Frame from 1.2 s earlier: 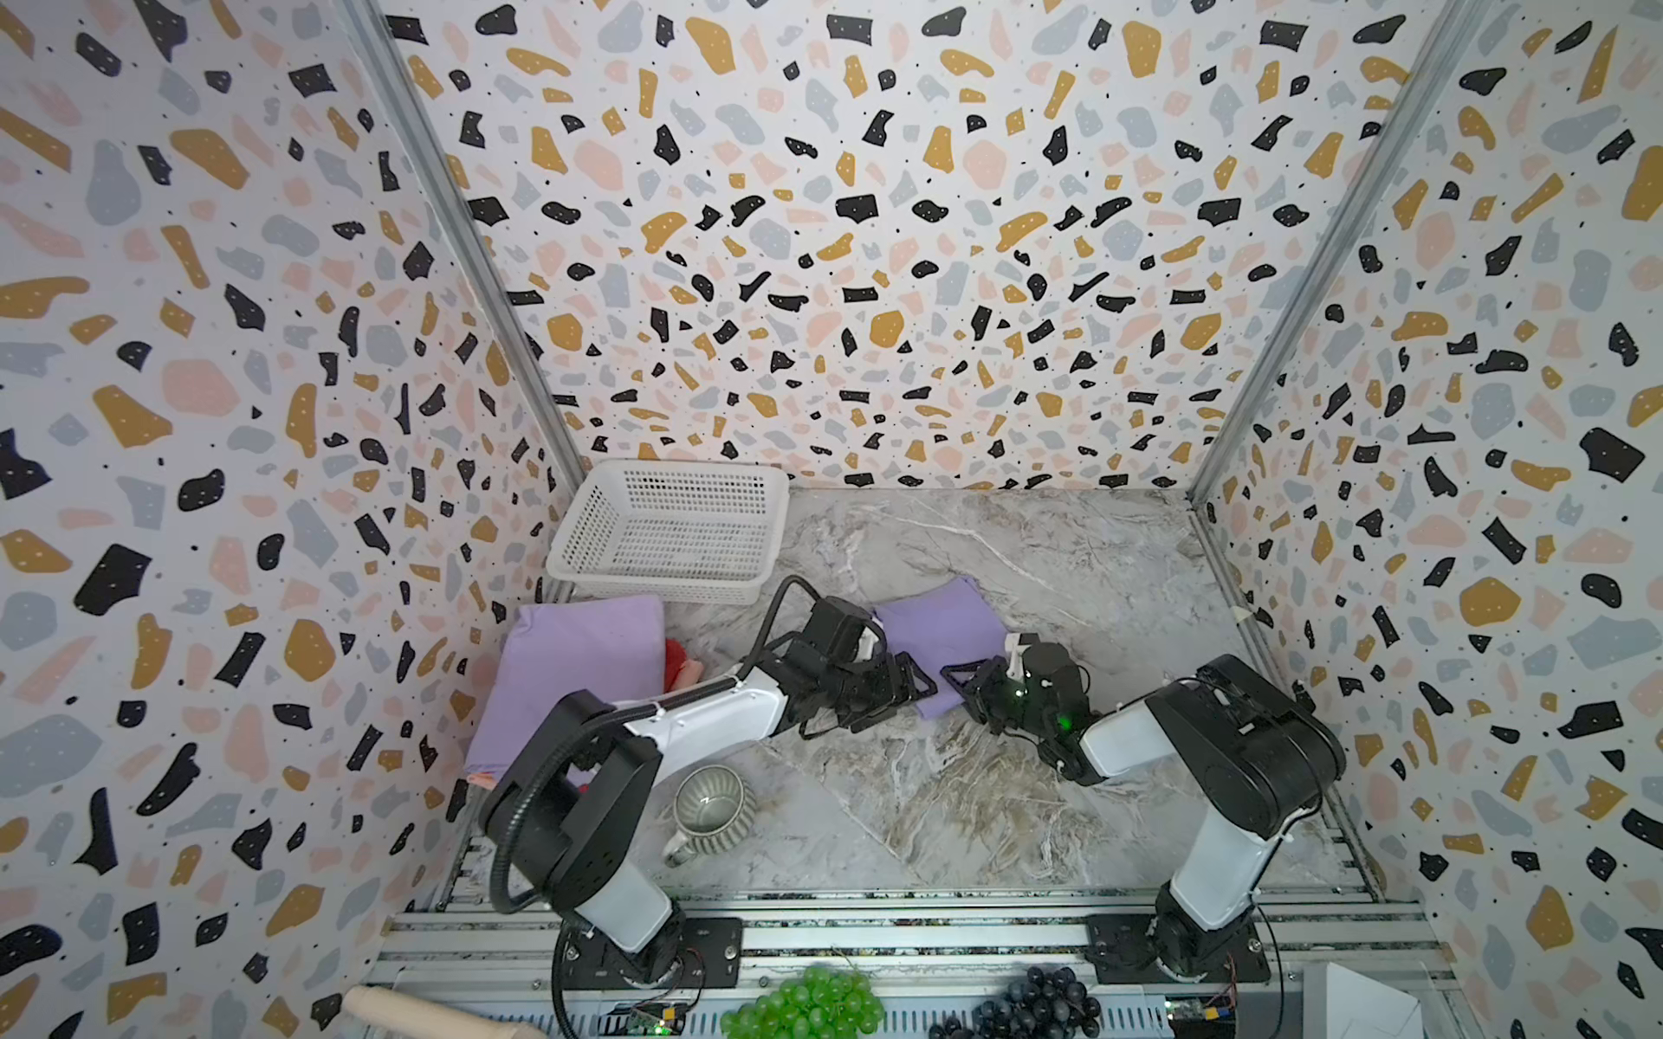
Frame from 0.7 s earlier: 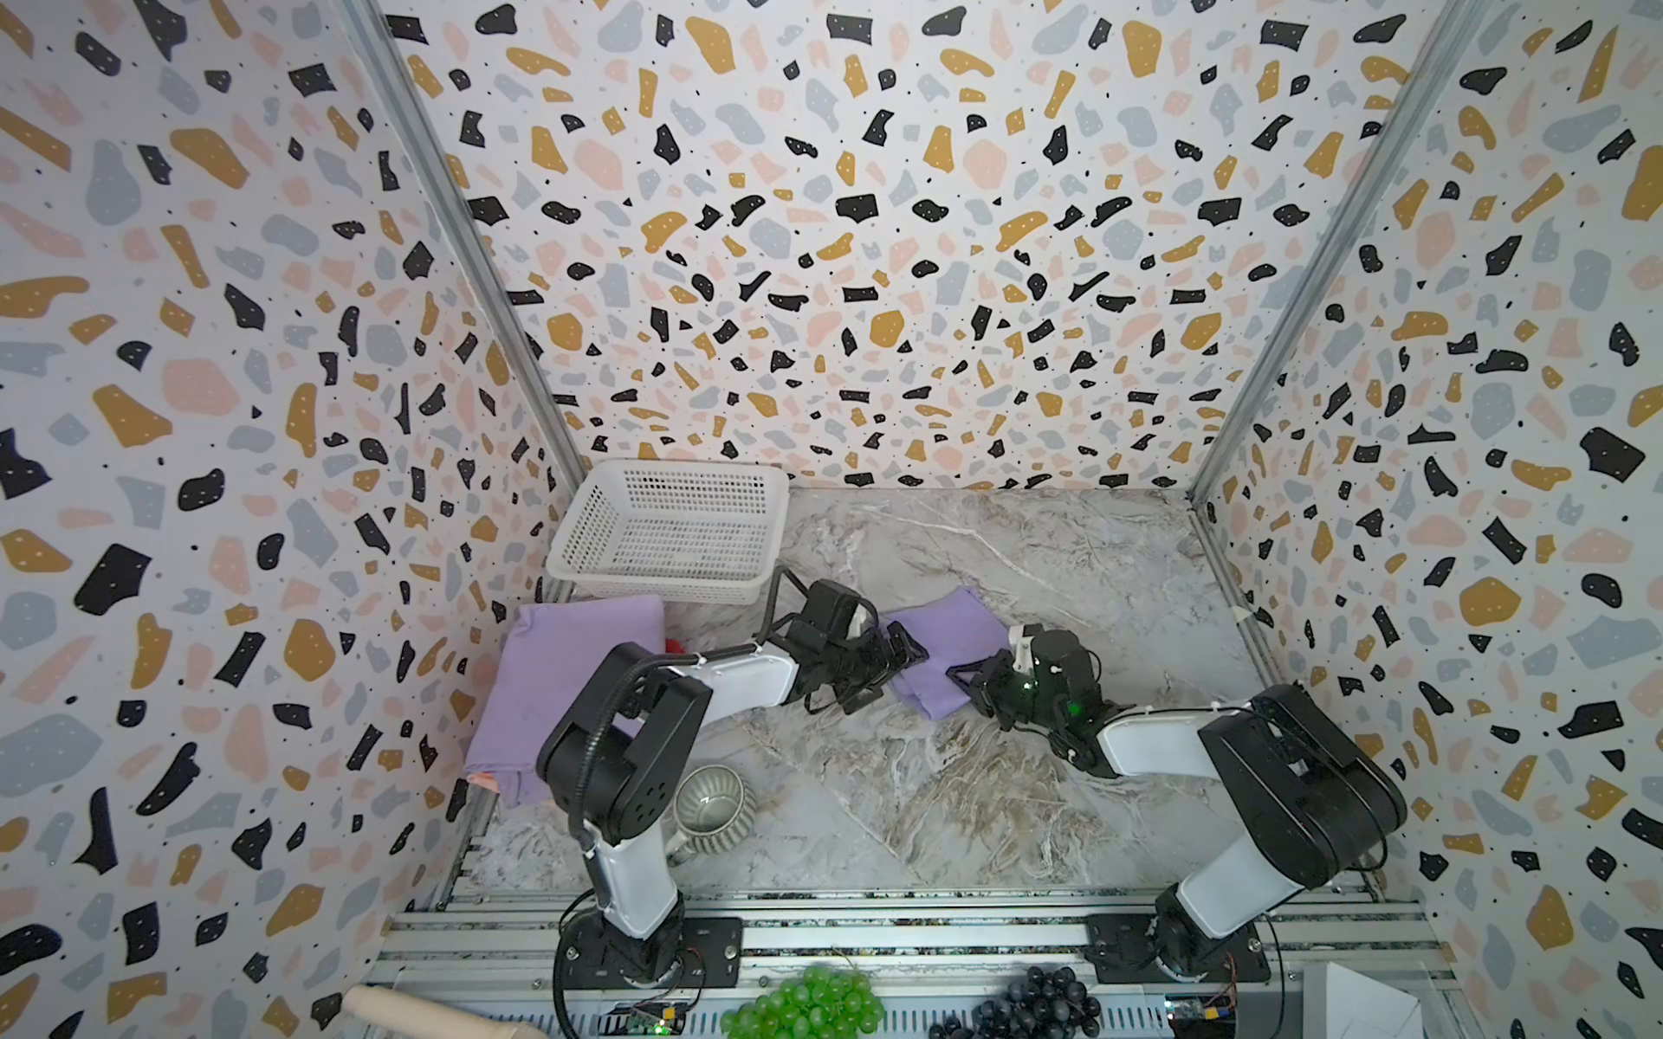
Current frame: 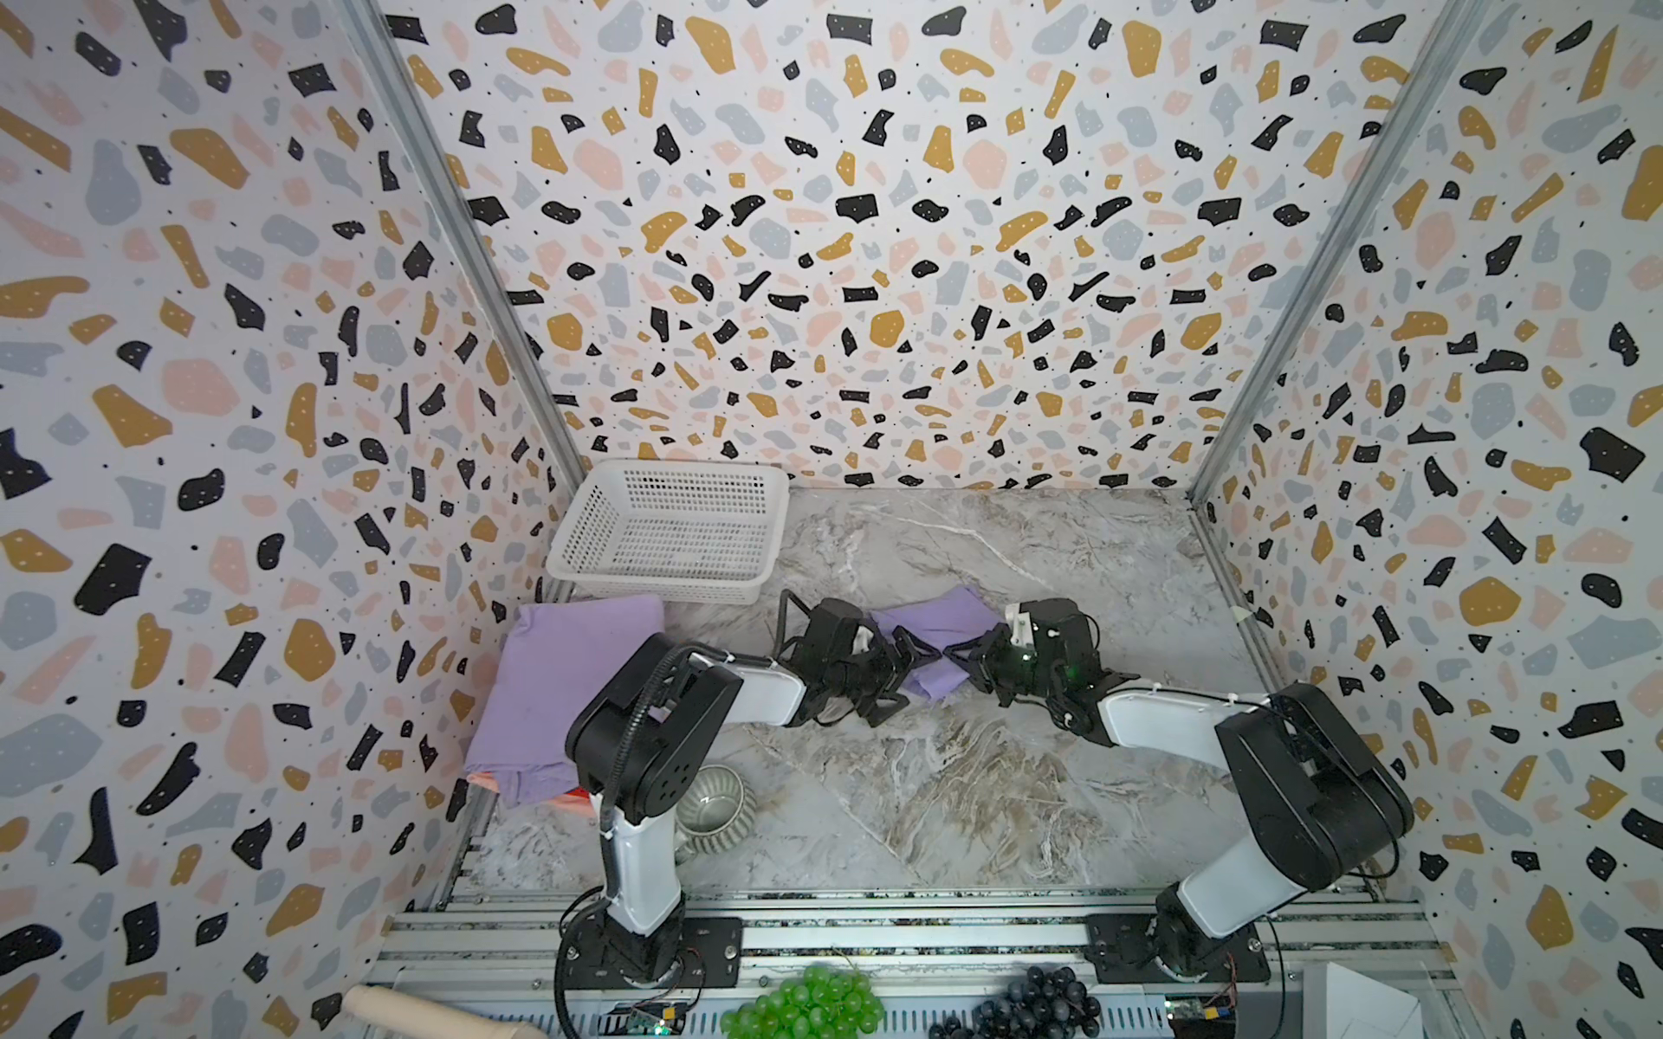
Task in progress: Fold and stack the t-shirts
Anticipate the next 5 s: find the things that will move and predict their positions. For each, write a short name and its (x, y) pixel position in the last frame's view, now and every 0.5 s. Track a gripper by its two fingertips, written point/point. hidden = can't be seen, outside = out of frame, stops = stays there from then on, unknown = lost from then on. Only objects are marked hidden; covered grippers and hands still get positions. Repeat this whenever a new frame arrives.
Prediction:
small folded purple t-shirt: (938, 639) (937, 642) (910, 630) (784, 581) (614, 564) (567, 555) (566, 576) (576, 632) (566, 657) stops
robot's left gripper: (907, 700)/(937, 658) (924, 682)/(930, 669) (902, 629)/(903, 629) (745, 531)/(746, 530) (581, 499)/(583, 498) (558, 494)/(560, 494) (574, 556)/(575, 555) (562, 660)/(564, 658) (543, 712)/(560, 696) (466, 684)/(502, 644) (492, 711)/(517, 676)
robot's right gripper: (946, 650)/(947, 653) (953, 664)/(955, 669) (970, 624)/(992, 650) (1045, 571)/(1070, 591) (1040, 542)/(1066, 564) (1030, 527)/(1056, 551) (1025, 531)/(1050, 555) (1011, 547)/(1035, 570) (1006, 551)/(1030, 573) (1002, 535)/(1026, 556) (1000, 537)/(1023, 558)

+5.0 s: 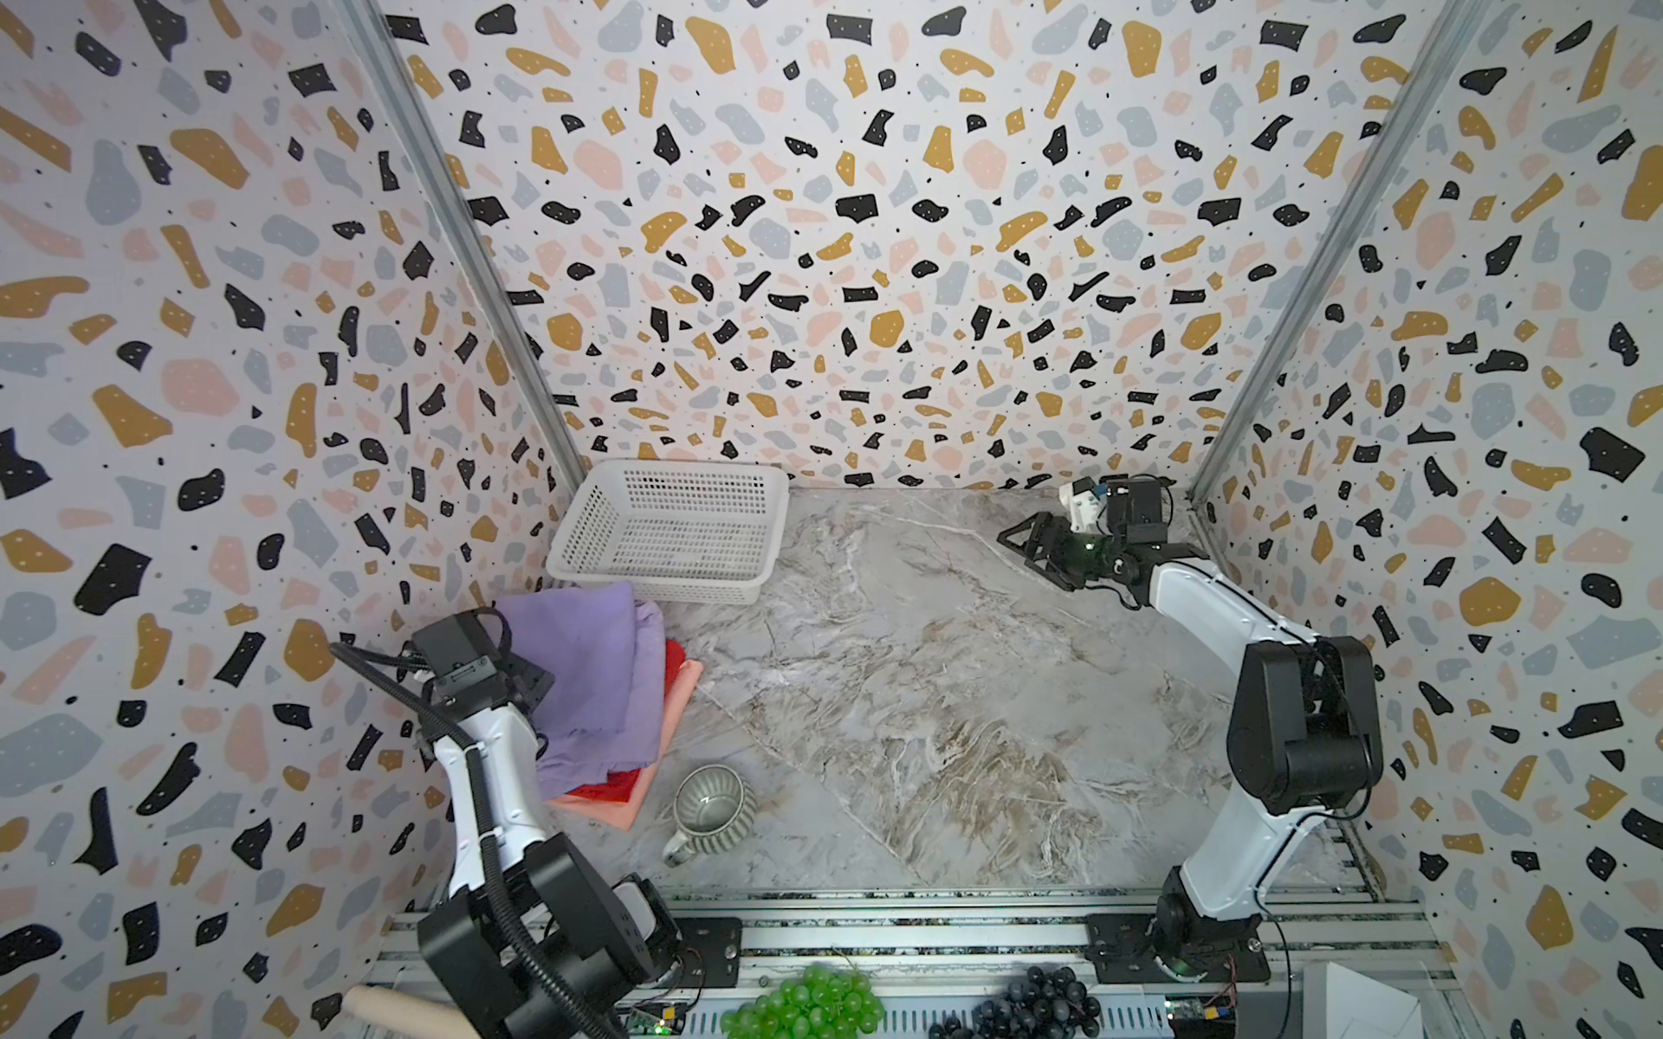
robot's left gripper: (492, 711)/(517, 676) (495, 718)/(520, 685) (494, 655)/(548, 600) (533, 605)/(603, 575) (548, 653)/(620, 629) (568, 674)/(633, 645) (581, 652)/(645, 627) (600, 652)/(667, 630) stops
robot's right gripper: (1000, 537)/(1023, 558) (999, 539)/(1023, 560) (1019, 548)/(1047, 571) (1148, 534)/(1193, 564) (1200, 555)/(1259, 591) (1217, 576)/(1278, 616) (1230, 628)/(1293, 669) (1154, 637)/(1217, 658) (1089, 644)/(1152, 647) stops

